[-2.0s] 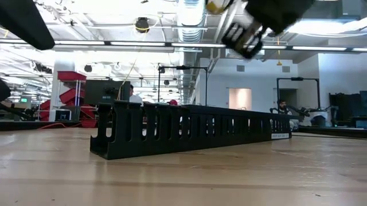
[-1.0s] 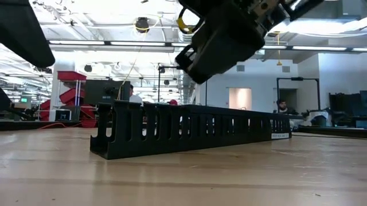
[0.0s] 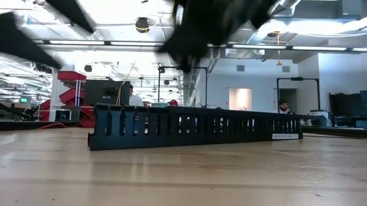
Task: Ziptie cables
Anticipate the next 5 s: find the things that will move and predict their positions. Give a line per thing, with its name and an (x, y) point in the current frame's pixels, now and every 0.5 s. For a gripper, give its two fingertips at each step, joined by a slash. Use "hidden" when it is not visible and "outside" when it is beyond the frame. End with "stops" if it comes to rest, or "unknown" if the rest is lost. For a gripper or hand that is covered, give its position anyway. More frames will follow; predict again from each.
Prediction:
long black raceway cover: (244, 114) (244, 114) (244, 114) (244, 114) (244, 115) (236, 115) stops
left gripper: (93, 33)/(61, 68) (143, 82)/(116, 86) (153, 101)/(128, 101) (153, 114)/(143, 113) (156, 122)/(147, 119) (158, 131)/(150, 126) stops
right gripper: (159, 52)/(157, 50) outside outside outside outside outside (227, 80)/(223, 78) (210, 88)/(206, 86) (210, 117)/(206, 115) (194, 110)/(190, 107) (178, 102)/(175, 99)

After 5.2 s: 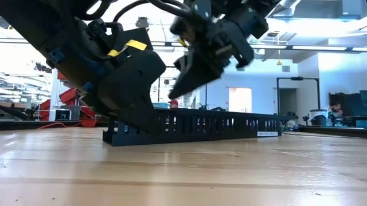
black slotted cable raceway: (192, 126) (195, 126) (199, 126) (204, 126) (207, 126) (213, 127) (231, 126) (240, 124) (242, 127) stops
long black raceway cover: (234, 115) (237, 115) (243, 115) (248, 115) (252, 115) (260, 114) (280, 112) (290, 108) (290, 111) stops
left gripper: (160, 133)/(153, 128) (157, 136)/(151, 129) (155, 139)/(149, 132) (154, 142)/(149, 134) (150, 144)/(146, 136) (144, 145)/(141, 137) (140, 144)/(139, 137) (159, 142)/(156, 134) (163, 141)/(159, 133) (166, 139)/(162, 132) (168, 138)/(164, 131)
right gripper: (172, 98)/(169, 96) (194, 86)/(191, 83) (209, 107)/(205, 106) (204, 105)/(200, 103) (215, 107)/(211, 106) (204, 93)/(200, 91) (216, 91)/(211, 90) (224, 103)/(218, 102) (223, 105)/(217, 104) (221, 106)/(215, 105) (219, 106)/(213, 105)

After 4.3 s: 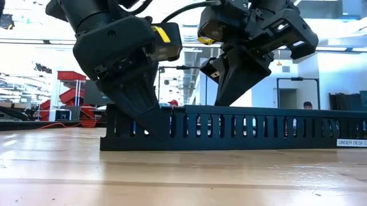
black slotted cable raceway: (244, 128) (243, 128) (242, 128) (240, 127) (244, 127) (253, 128) (254, 128) (254, 127) (257, 125) (266, 123) (272, 122)
left gripper: (165, 140)/(161, 132) (167, 138)/(163, 131) (169, 137)/(165, 130) (171, 136)/(167, 130) (172, 136)/(168, 130) (171, 136)/(167, 130) (171, 136)/(167, 130) (172, 135)/(168, 129) (178, 133)/(174, 127) (187, 129)/(183, 124) (191, 125)/(187, 119)
right gripper: (222, 106)/(216, 105) (220, 106)/(214, 105) (218, 106)/(212, 105) (209, 106)/(204, 104) (217, 87)/(213, 85) (271, 71)/(266, 70) (294, 96)/(288, 96) (266, 96)/(262, 95) (256, 78)/(252, 76) (278, 96)/(271, 95) (277, 99)/(270, 98)

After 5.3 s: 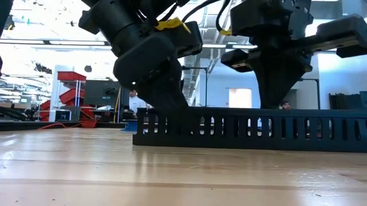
black slotted cable raceway: (270, 129) (252, 129) (245, 129) (243, 129) (240, 129) (239, 129) (243, 129) (247, 128) stops
long black raceway cover: (290, 113) (278, 111) (272, 110) (271, 110) (270, 110) (269, 110) (267, 110) (269, 112) (270, 113) (268, 113) (267, 113)
left gripper: (187, 133)/(182, 128) (157, 129)/(156, 119) (92, 145)/(119, 129) (100, 147)/(120, 133) (108, 148)/(121, 136) (116, 149)/(123, 138) (123, 149)/(128, 138) (137, 146)/(140, 137) (148, 144)/(148, 136) (147, 144)/(147, 136) (145, 144)/(145, 136)
right gripper: (270, 109)/(263, 109) (250, 107)/(243, 106) (245, 106)/(237, 106) (245, 106)/(237, 106) (244, 106)/(237, 105) (242, 106)/(235, 105) (234, 106)/(227, 104) (217, 105)/(211, 104) (214, 108)/(208, 107) (223, 108)/(217, 107) (223, 109)/(217, 108)

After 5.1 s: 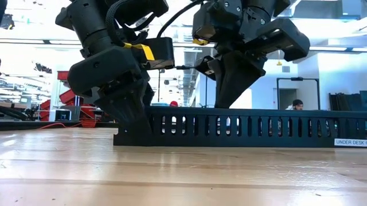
black slotted cable raceway: (247, 128) (247, 128) (244, 122) (250, 117) (249, 118) (249, 123) (257, 127) (259, 127) (255, 126) (243, 127) (235, 128)
long black raceway cover: (266, 113) (265, 113) (259, 106) (265, 103) (262, 101) (261, 103) (269, 108) (271, 109) (268, 108) (259, 110) (250, 110)
left gripper: (144, 144)/(144, 136) (144, 144)/(144, 136) (133, 132)/(135, 125) (148, 122)/(147, 115) (147, 112)/(146, 108) (141, 114)/(141, 112) (145, 133)/(145, 127) (147, 140)/(148, 132) (143, 137)/(145, 131) (124, 135)/(128, 129) (110, 130)/(118, 125)
right gripper: (221, 109)/(216, 108) (215, 109)/(209, 108) (235, 44)/(232, 42) outside outside outside (313, 58)/(310, 56) (311, 72)/(307, 69) (307, 92)/(302, 90) (298, 106)/(291, 104) (291, 108)/(284, 106)

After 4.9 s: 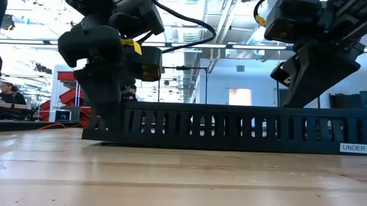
black slotted cable raceway: (236, 128) (228, 128) (223, 128) (234, 128) stops
long black raceway cover: (252, 110) (237, 110) (228, 110) (233, 111) stops
left gripper: (115, 132)/(120, 126) (80, 118)/(104, 119) (27, 132)/(69, 130) (58, 98)/(77, 99) (81, 14)/(77, 42) (68, 33)/(68, 64) outside outside outside outside outside
right gripper: (291, 108)/(284, 106) (286, 109)/(279, 106) (280, 109)/(273, 107) (290, 44)/(286, 42) (315, 35)/(313, 33) (338, 11)/(335, 8) (338, 30)/(335, 27) (346, 38)/(343, 36) (335, 27)/(333, 25) outside outside

